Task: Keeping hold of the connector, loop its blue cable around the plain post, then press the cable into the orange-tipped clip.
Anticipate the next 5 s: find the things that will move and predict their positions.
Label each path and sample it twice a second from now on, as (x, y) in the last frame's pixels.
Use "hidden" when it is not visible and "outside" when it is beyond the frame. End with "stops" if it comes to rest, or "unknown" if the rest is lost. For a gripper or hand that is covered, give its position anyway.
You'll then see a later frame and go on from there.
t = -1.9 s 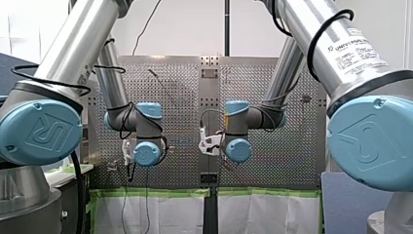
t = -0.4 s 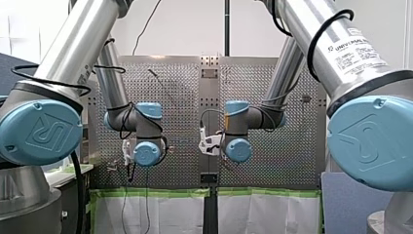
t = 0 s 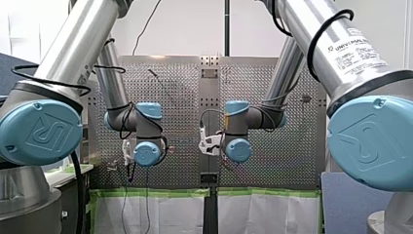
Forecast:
blue cable with connector: (146, 191) (146, 191) (146, 191) (146, 191) (146, 191) (146, 191) (143, 191) (137, 192) (133, 193) (138, 187) (141, 172)
robot's left gripper: (162, 143) (162, 143) (162, 143) (162, 143) (162, 143) (162, 143) (162, 143) (161, 142) (154, 148) (155, 141) (154, 119)
robot's right gripper: (221, 138) (221, 138) (221, 138) (221, 138) (221, 138) (221, 138) (221, 138) (220, 143) (221, 158) (220, 149) (221, 125)

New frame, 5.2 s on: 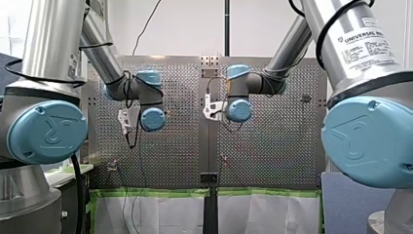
blue cable with connector: (141, 164) (139, 154) (138, 143) (135, 137) (131, 131) (126, 128) (120, 124) (118, 125) (124, 132) (131, 137) (134, 139)
robot's left gripper: (152, 110) (152, 87) (146, 68) (146, 66) (143, 55) (137, 52) (131, 56) (132, 68) (136, 79) (137, 85) (140, 92)
robot's right gripper: (225, 111) (233, 89) (217, 86) (208, 74) (204, 67) (201, 64) (198, 67) (199, 68) (200, 76) (199, 97) (197, 117)

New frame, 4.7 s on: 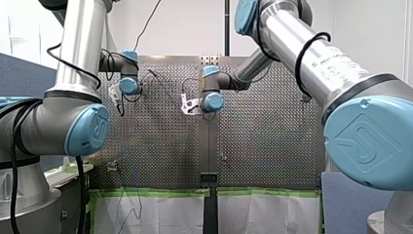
blue cable with connector: (132, 140) (136, 139) (140, 138) (144, 140) (147, 143) (148, 145) (147, 142) (147, 138) (147, 135) stops
robot's left gripper: (138, 89) (140, 95) (139, 96) stops
robot's right gripper: (198, 109) (198, 122) (199, 141) (203, 164) (210, 186) (223, 215) (226, 203) (230, 187) (235, 173) (243, 161) (244, 166)

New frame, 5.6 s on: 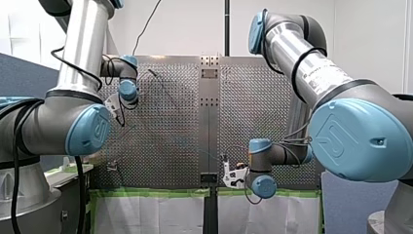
blue cable with connector: (148, 135) (147, 135) (147, 135) (147, 134) (146, 133) (146, 132) (146, 130) (145, 129) (146, 128) stops
robot's left gripper: (132, 100) (128, 103) (128, 100) (131, 101) (130, 98) (134, 94) (138, 92) (135, 79) (135, 53) (138, 54) (137, 65)

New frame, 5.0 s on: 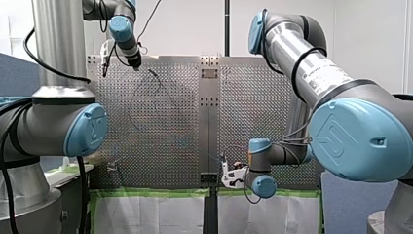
robot's left gripper: (137, 65) (137, 65) (135, 62) (136, 62) (141, 62) (153, 66) (159, 63) (165, 74) (164, 81) (161, 88) (160, 95)

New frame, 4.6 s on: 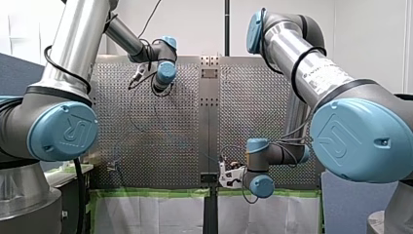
robot's left gripper: (160, 88) (160, 97) (157, 105) (157, 116) (158, 119) (161, 129) (167, 138) (174, 148) (183, 155) (194, 158) (201, 161)

